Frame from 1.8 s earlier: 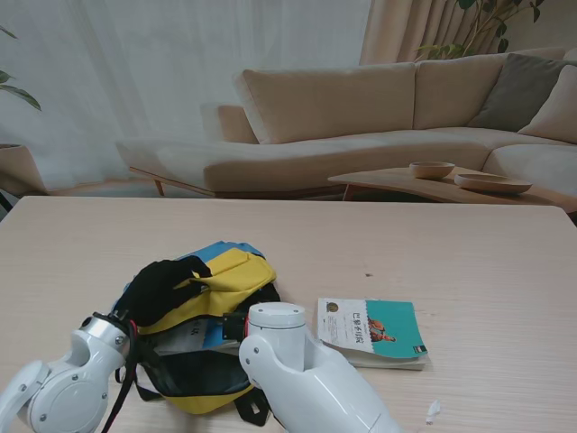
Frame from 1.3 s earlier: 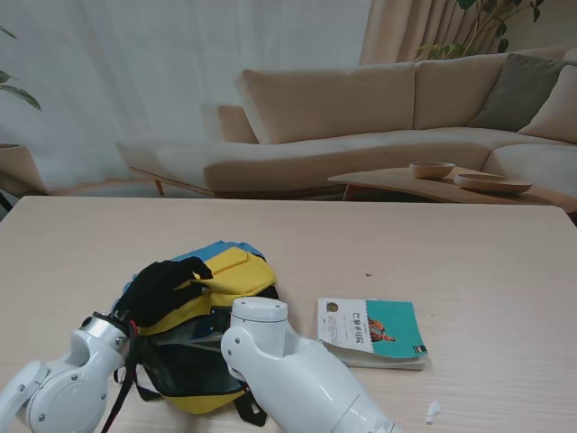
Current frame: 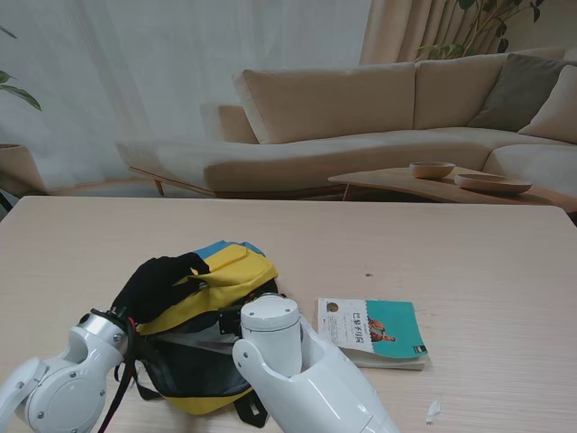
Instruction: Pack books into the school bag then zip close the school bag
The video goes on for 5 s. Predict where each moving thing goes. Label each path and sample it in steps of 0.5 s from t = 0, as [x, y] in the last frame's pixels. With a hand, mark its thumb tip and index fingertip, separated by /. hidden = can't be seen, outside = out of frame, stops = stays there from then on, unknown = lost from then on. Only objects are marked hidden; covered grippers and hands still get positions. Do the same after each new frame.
left robot hand: [204, 285]/[207, 272] [201, 280]/[204, 268] [204, 290]/[208, 277] [209, 305]/[212, 290] [210, 326]/[213, 303] [210, 326]/[215, 300] [211, 322]/[217, 296] stops
right robot hand: [219, 300]/[224, 281] [241, 294]/[242, 280] [277, 296]/[277, 280] [313, 296]/[313, 277] [343, 287]/[341, 266] [358, 300]/[354, 274] [367, 319]/[360, 284] [376, 338]/[366, 295] [379, 343]/[362, 290] [380, 342]/[362, 289] [376, 338]/[360, 284]

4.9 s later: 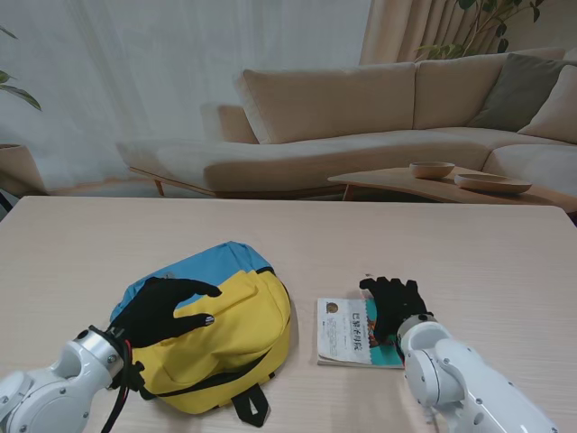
teal and white book: [370, 333] [370, 333] [370, 333] [370, 333] [368, 334] [363, 336] [359, 341] [357, 348] [357, 347] [361, 331] [359, 309]
right robot hand: [377, 338]/[361, 284] [374, 337]/[358, 285] [379, 343]/[365, 291] [381, 342]/[368, 291] [377, 340]/[369, 290] [369, 339]/[371, 295] [366, 339]/[373, 303] [366, 342]/[375, 313] [368, 338]/[376, 316] [369, 323]/[376, 305] [366, 305]/[371, 289]

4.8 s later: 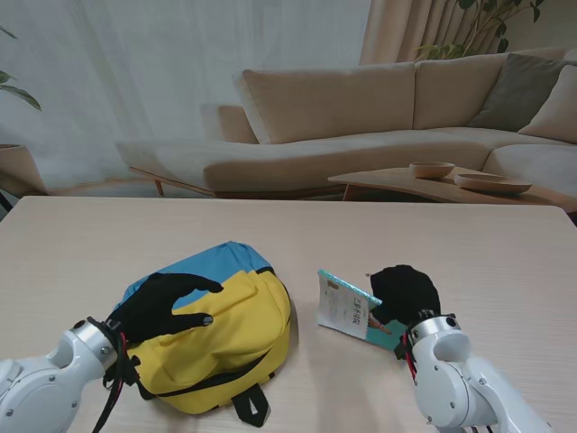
teal and white book: [365, 317] [349, 295] [323, 285] [304, 292] [298, 291] [283, 283] [269, 270] [271, 262] [281, 257] [288, 258] [298, 257]
left robot hand: [211, 319]/[221, 289] [217, 314]/[229, 278] [243, 292]/[252, 243] [267, 292]/[278, 253] [269, 289]/[279, 261] [256, 279]/[263, 253] [240, 266]/[243, 240] [239, 258]/[239, 232] [246, 253]/[244, 227] [252, 252]/[250, 227] [240, 276]/[246, 248]
right robot hand: [371, 313]/[375, 296] [358, 291]/[364, 276] [334, 284]/[342, 266] [318, 288]/[323, 267] [316, 285]/[320, 265] [316, 272]/[307, 240] [327, 263]/[321, 211] [327, 264]/[331, 218] [317, 269]/[326, 242] [311, 272]/[325, 255] [323, 265]/[336, 250]

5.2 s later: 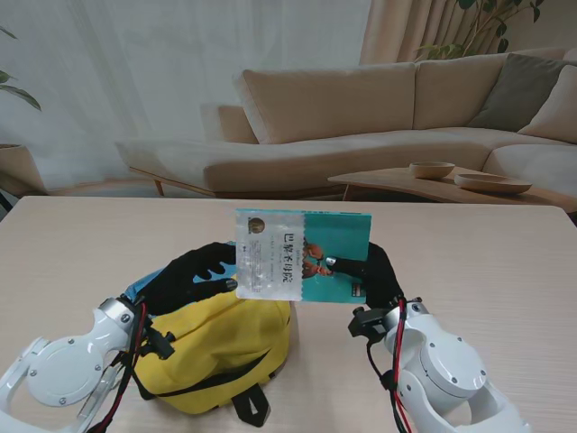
teal and white book: [302, 256] [312, 250] [322, 244] [322, 253] [320, 288] [307, 328] [282, 341] [262, 333] [232, 325] [219, 311] [215, 303]
left robot hand: [235, 284]/[245, 255] [229, 323]/[239, 293] [223, 364]/[232, 333] [217, 338]/[225, 322] [209, 309]/[215, 298] [201, 284]/[205, 273] [198, 268]/[202, 256] [202, 267]/[204, 255] [206, 274]/[208, 264] [207, 282]/[210, 271] [211, 286]/[213, 275]
right robot hand: [327, 262]/[340, 248] [336, 257]/[349, 244] [345, 252]/[358, 240] [346, 260]/[358, 247] [345, 288]/[355, 272] [334, 321]/[343, 302] [309, 333]/[320, 316] [285, 327]/[297, 315] [257, 320]/[267, 310] [236, 309]/[245, 295] [225, 301]/[236, 287]

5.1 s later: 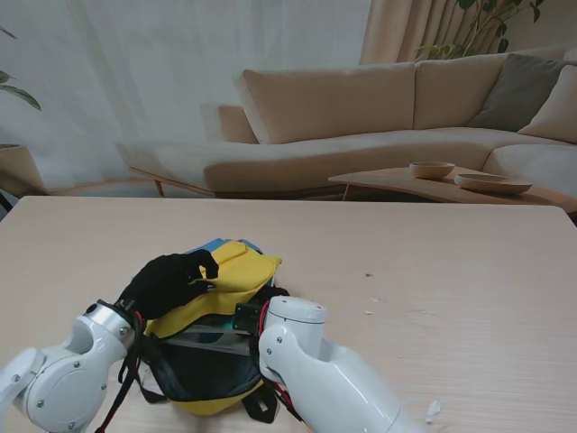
left robot hand: [212, 287]/[214, 276] [213, 288]/[215, 278] [213, 290]/[215, 278] [212, 288]/[214, 276] [211, 284]/[213, 272] [210, 283]/[213, 272] [211, 284]/[214, 274] [211, 283]/[213, 273] [209, 282]/[212, 272] [210, 293]/[212, 280] [211, 314]/[214, 295]
right robot hand: [224, 300]/[235, 286] [217, 300]/[229, 284] [213, 301]/[225, 284] [222, 302]/[229, 285] [236, 302]/[237, 286] [234, 303]/[234, 286] [228, 302]/[229, 285] [241, 302]/[239, 286] [265, 304]/[260, 292] [286, 308]/[276, 295] [285, 306]/[278, 284]

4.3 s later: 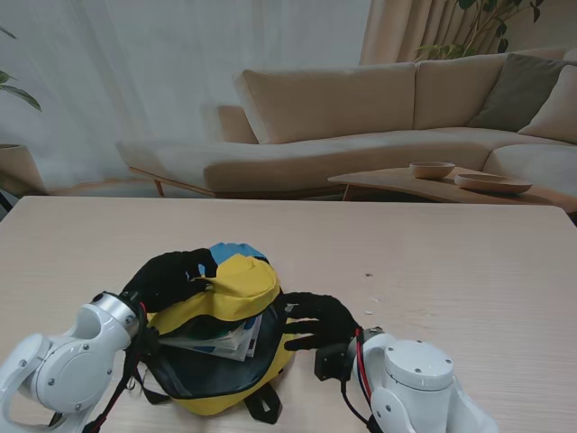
left robot hand: [209, 286]/[212, 275] [211, 307]/[213, 290] [212, 328]/[215, 304] [200, 328]/[203, 296] [174, 332]/[176, 298] [171, 337]/[173, 302] [166, 348]/[168, 315] [151, 362]/[154, 335] [129, 374]/[133, 353] [114, 393]/[115, 378] [121, 394]/[109, 376]
right robot hand: [286, 309]/[276, 299] [285, 307]/[277, 288] [284, 305]/[279, 276] [271, 317]/[263, 282] [244, 361]/[226, 316] [224, 387]/[203, 347] [218, 385]/[203, 351] [215, 373]/[209, 341] [213, 374]/[201, 331] [204, 379]/[188, 334] [206, 380]/[190, 337]

